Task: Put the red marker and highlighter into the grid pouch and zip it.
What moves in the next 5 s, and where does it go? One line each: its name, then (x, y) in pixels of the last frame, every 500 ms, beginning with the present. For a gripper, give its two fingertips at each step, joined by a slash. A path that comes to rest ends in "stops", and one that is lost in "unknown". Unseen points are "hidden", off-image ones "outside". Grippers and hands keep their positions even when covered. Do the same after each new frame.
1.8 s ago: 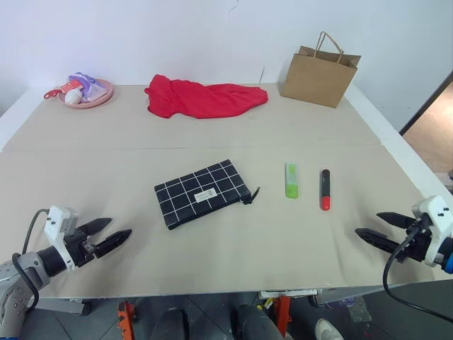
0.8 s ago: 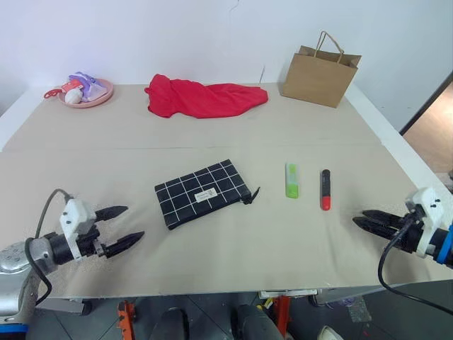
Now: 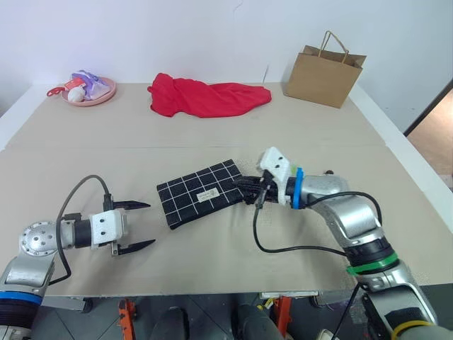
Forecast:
black grid zipper pouch: (203, 193) (204, 193) (204, 193) (205, 193) (205, 194) (208, 185) (211, 175) (212, 171) (214, 172) stops
left gripper: (151, 205)/(156, 240) (160, 197)/(165, 232) (171, 188)/(180, 220) (183, 200)/(188, 218) (191, 209)/(193, 216) (196, 202)/(198, 207) (198, 189)/(201, 194) (199, 184)/(202, 189) (201, 184)/(204, 188) stops
right gripper: (236, 180)/(233, 183) (236, 184)/(234, 188) (236, 186)/(234, 190) (235, 186)/(233, 189) (234, 182)/(231, 188) (258, 147)/(248, 160) (271, 145)/(258, 162) (262, 161)/(248, 177) (251, 170)/(244, 178) (230, 179)/(228, 183) (210, 190)/(208, 194)

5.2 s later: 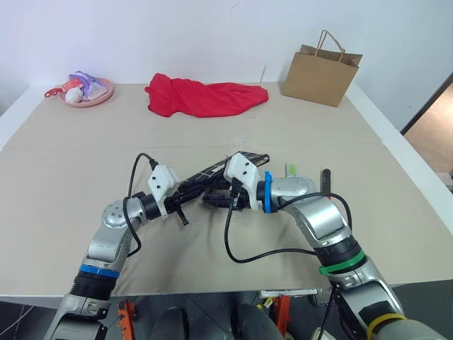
red and black marker: (326, 190) hidden (326, 190) (328, 190) (321, 187) (290, 175) (285, 176) hidden (226, 182) (232, 172) (237, 171)
left gripper: (204, 183)/(207, 187) (207, 185)/(210, 190) (208, 188)/(211, 193) (206, 189)/(208, 194) (200, 191)/(202, 196) (200, 191)/(203, 196) (201, 191)/(203, 195) (203, 190)/(205, 195) (203, 190)/(205, 195) (202, 187)/(204, 192) (200, 185)/(203, 190)
right gripper: (205, 195)/(202, 199) (275, 176)/(265, 203) (335, 187)/(321, 192) (331, 183)/(323, 184) (320, 182)/(314, 187) (290, 170)/(287, 180) (284, 171)/(282, 182) (233, 173)/(232, 181) (233, 157)/(229, 189) (267, 160)/(257, 181) (293, 181)/(271, 185)

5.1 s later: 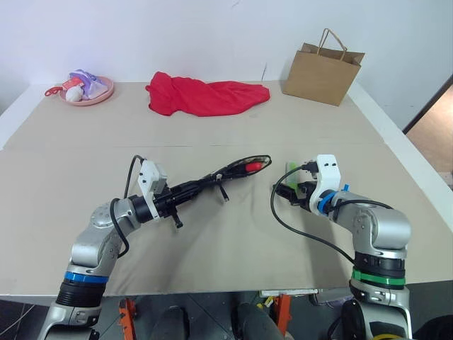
green highlighter: (292, 181) (291, 174) (290, 138) (291, 135) (274, 178) (274, 176) (272, 166) (245, 181) (232, 179) (231, 176) (230, 175)
right gripper: (298, 185)/(273, 186) (300, 180)/(278, 185) (306, 150)/(291, 157) (313, 139)/(302, 154) (294, 173)/(292, 190) (293, 170)/(291, 186) (290, 160)/(289, 176) (246, 172)/(245, 188) (236, 179)/(231, 196) (241, 187)/(229, 208) (230, 184)/(220, 202)

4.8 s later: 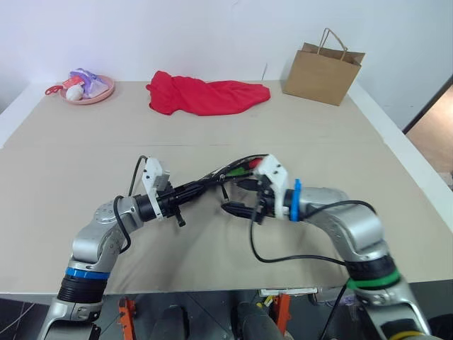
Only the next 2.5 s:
black grid zipper pouch: (219, 176) (218, 176) (220, 176) (220, 176) (223, 185) (228, 203)
left gripper: (202, 183)/(206, 190) (203, 184)/(206, 190) (203, 185)/(206, 191) (204, 186)/(207, 191) (203, 186)/(208, 196) (198, 187)/(207, 207)
right gripper: (234, 183)/(221, 206) (224, 185)/(218, 195) (263, 167)/(261, 170) (278, 169)/(269, 183) (301, 175)/(289, 193) (321, 183)/(308, 203)

